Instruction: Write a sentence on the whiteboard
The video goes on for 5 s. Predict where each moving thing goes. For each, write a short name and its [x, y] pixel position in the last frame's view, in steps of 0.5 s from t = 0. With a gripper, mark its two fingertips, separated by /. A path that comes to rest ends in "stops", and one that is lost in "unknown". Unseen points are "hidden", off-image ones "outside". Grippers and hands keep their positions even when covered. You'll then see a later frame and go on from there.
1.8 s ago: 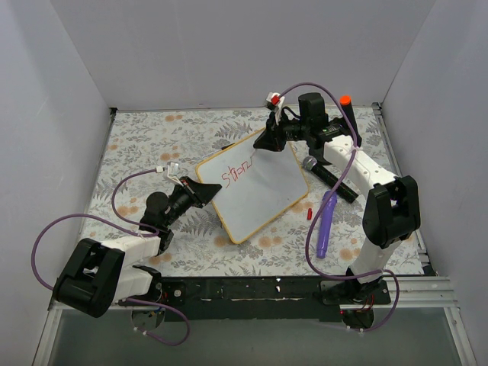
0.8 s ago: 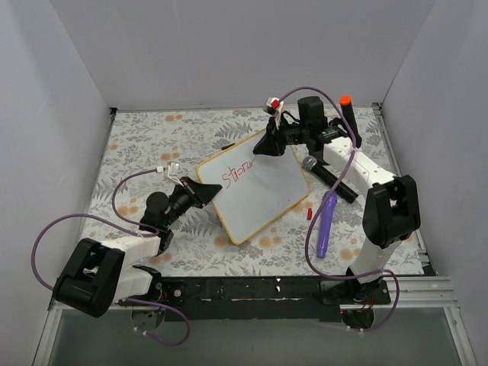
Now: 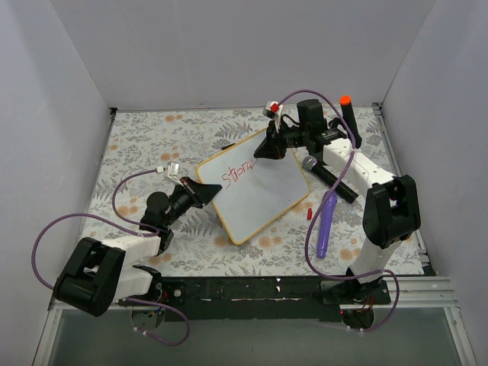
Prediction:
red marker pen: [259, 155] [260, 147] [259, 147] [259, 147] [259, 147] [260, 148] [261, 149] [260, 152] [259, 154] [270, 148] [285, 146]
robot's right gripper: [254, 154]/[254, 153] [255, 147]/[255, 146] [253, 148]/[254, 147] [253, 148]/[253, 146] [253, 147]/[254, 145] [255, 146]/[255, 144] [256, 149]/[257, 148] [259, 160]/[260, 159] [256, 161]/[256, 160] [260, 148]/[261, 147] [280, 146]/[281, 144]

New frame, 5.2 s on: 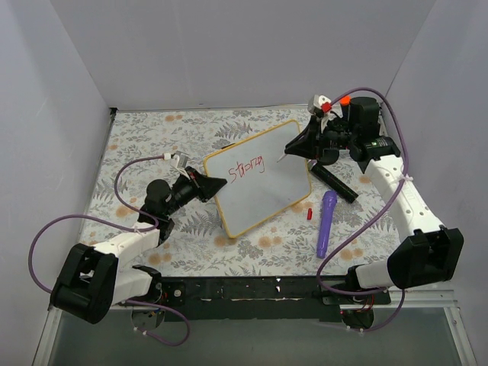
yellow-framed whiteboard: [260, 177] [258, 178] [258, 179] [259, 184] [258, 185] [256, 185] [254, 187] [252, 188] [252, 190] [253, 194] [253, 196]
red marker pen: [290, 149] [298, 158] [297, 163] [290, 162] [286, 159] [287, 159] stops
robot's left gripper: [225, 179]/[226, 180] [223, 180]/[224, 181] [223, 181]/[224, 182] [224, 185]/[225, 185] [222, 185]/[223, 185] [220, 186]/[221, 186] [217, 189]/[218, 189] [217, 190]/[218, 190] [216, 193]/[217, 193] stops
robot's right gripper: [284, 149]/[285, 147] [294, 159]/[294, 157] [292, 162]/[293, 161] [285, 161]/[285, 159] stops

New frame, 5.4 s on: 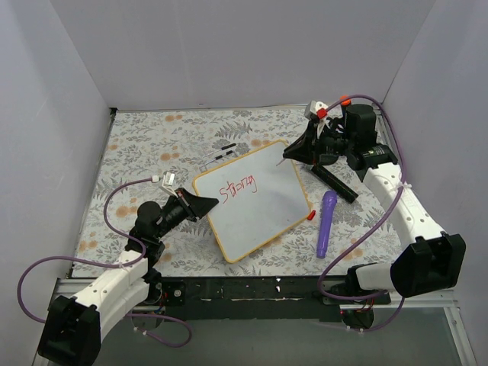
red marker pen: [288, 154] [274, 162] [272, 163] [271, 162] [273, 160] [271, 161] [270, 162] [269, 165] [271, 165] stops
robot's right gripper: [282, 153]/[283, 152] [264, 164]/[264, 162] [266, 162]/[266, 161] [266, 162]/[266, 160] [267, 160]/[267, 158] [266, 160]/[267, 158] [263, 162]/[264, 161] [263, 165]/[263, 164] [265, 166]/[265, 165] [266, 160]/[267, 159] [266, 159]/[267, 158]

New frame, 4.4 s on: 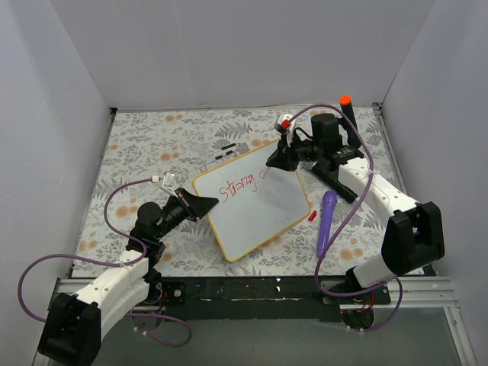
red marker pen: [271, 162] [272, 162] [273, 163] [275, 163] [274, 156] [275, 155] [277, 154] [277, 153] [276, 153] [278, 161] [280, 159]
robot's right gripper: [266, 162]/[267, 161] [266, 159]/[267, 157] [267, 165]/[268, 163] [270, 163]/[271, 162] [269, 155]/[269, 154] [268, 157]/[269, 155] [274, 153]/[275, 151] [271, 151]/[272, 150] [271, 152]/[272, 151] [272, 161]/[273, 160] [275, 160]/[276, 158]

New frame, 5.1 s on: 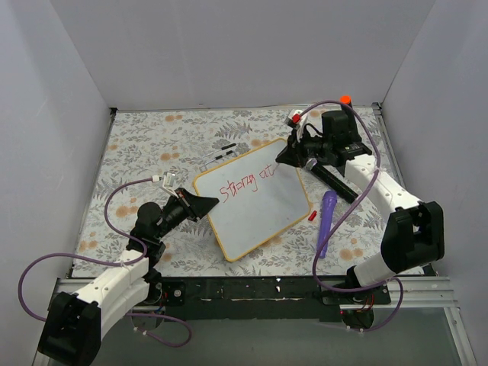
red marker pen: [281, 159] [284, 168] [287, 181] [288, 186] [287, 187] [286, 189] [285, 190] [277, 193] [264, 196] [242, 196] [235, 197]
robot's right gripper: [276, 158]/[276, 157] [278, 167]/[278, 165] [280, 181]/[280, 179] [281, 187]/[281, 185] [281, 188]/[281, 186] [280, 189]/[280, 188] [280, 190]/[280, 188] [278, 192]/[278, 190] [259, 197]/[259, 196] [229, 201]/[229, 199] [220, 205]/[220, 203]

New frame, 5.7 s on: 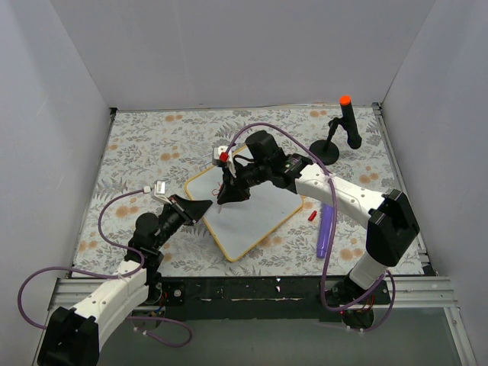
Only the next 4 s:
red marker pen: [223, 198] [224, 199] [227, 207] [227, 210] [227, 208] [228, 205] [230, 206] [236, 208] [242, 201]
robot's right gripper: [216, 201]/[216, 200] [217, 202]/[216, 200] [220, 209]/[220, 208] [222, 216]/[222, 214] [220, 210]/[220, 208] [222, 206]/[222, 204] [224, 209]/[224, 208] [228, 214]/[228, 212] [236, 204]/[236, 202]

